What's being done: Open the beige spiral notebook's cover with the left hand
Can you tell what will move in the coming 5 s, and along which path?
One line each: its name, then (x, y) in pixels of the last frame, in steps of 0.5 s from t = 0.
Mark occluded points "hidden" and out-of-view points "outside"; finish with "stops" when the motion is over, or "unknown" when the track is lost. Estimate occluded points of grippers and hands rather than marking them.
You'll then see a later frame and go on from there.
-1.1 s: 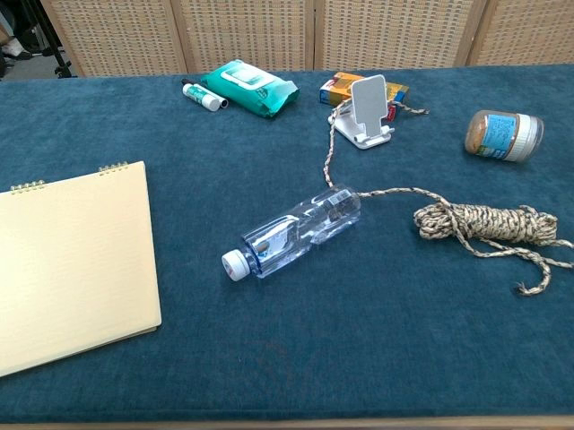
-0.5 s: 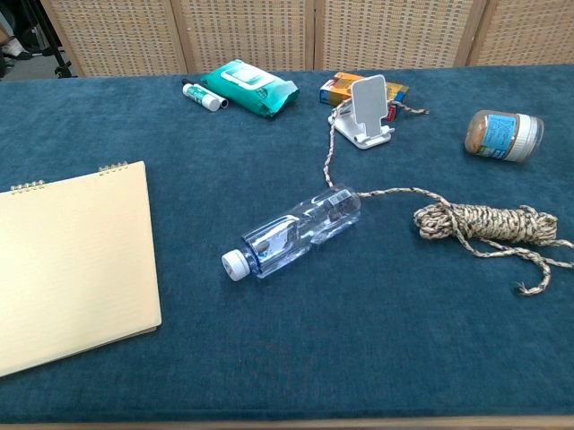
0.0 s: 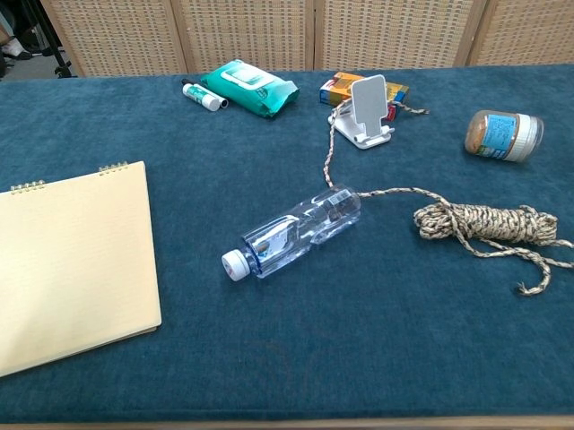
beige spiral notebook: (70, 266) (70, 266) (70, 266) (70, 266) (71, 265) (73, 264) (72, 265) (71, 269) (70, 275) (69, 281) (72, 321)

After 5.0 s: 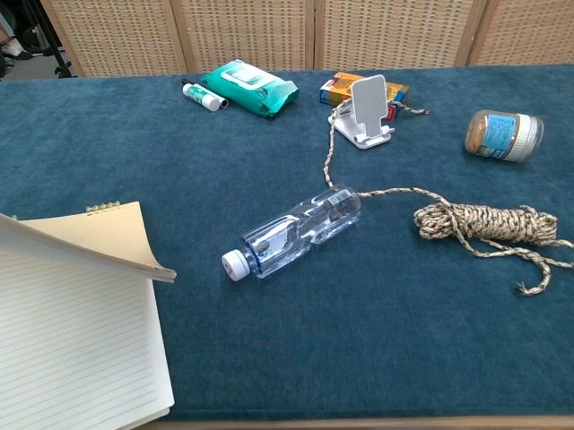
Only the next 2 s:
beige spiral notebook: (72, 321) (75, 318) (63, 253) (59, 214) (70, 193)

